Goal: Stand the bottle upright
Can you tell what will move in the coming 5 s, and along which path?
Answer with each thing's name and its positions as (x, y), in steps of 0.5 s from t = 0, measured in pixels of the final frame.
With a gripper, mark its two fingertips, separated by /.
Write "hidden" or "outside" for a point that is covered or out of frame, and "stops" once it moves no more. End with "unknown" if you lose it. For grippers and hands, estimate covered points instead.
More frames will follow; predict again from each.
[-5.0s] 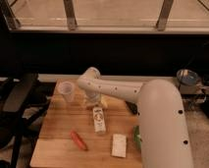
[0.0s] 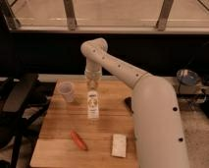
clear bottle with white label: (93, 105) (94, 102) (94, 100) (94, 98) (94, 95) (94, 93) (94, 90) (95, 89) (95, 89) stops
robot's right gripper: (93, 91)/(91, 90) (92, 88)/(90, 88) (91, 83)/(89, 83) (91, 79)/(88, 79) (91, 79)/(90, 79) (91, 77)/(90, 77) (91, 76)/(90, 76) (91, 76)/(90, 76) (92, 74)/(90, 75) (91, 73)/(89, 73) (91, 73)/(90, 73)

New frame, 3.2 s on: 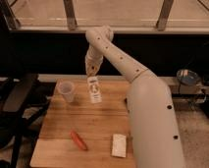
clear bottle with white label: (94, 90) (95, 89) (95, 88) (96, 88) (96, 87) (97, 86) (97, 85) (97, 84) (96, 83) (96, 81) (95, 80)
robot's right gripper: (91, 76)/(90, 76) (91, 76)/(90, 76) (91, 74)/(90, 74) (91, 73)/(90, 73) (90, 72)/(89, 73) (91, 72)/(89, 72) (91, 71)/(89, 71) (91, 70)/(90, 70) (91, 70)/(90, 70) (90, 69)/(89, 69) (86, 62)/(86, 62)

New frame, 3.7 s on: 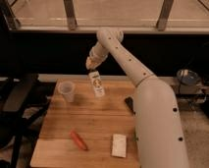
clear bottle with white label: (97, 83) (96, 82) (95, 81) (95, 79) (94, 78) (93, 77) stops
robot's right gripper: (91, 70)/(90, 70) (90, 70)/(89, 70) (88, 67)/(87, 67) (87, 62)/(86, 62) (87, 64)/(86, 65) (87, 64)/(86, 64) (86, 64)/(85, 64) (86, 63)/(85, 64) (85, 63)/(84, 63) (85, 64)/(84, 65) (85, 65)/(85, 65)

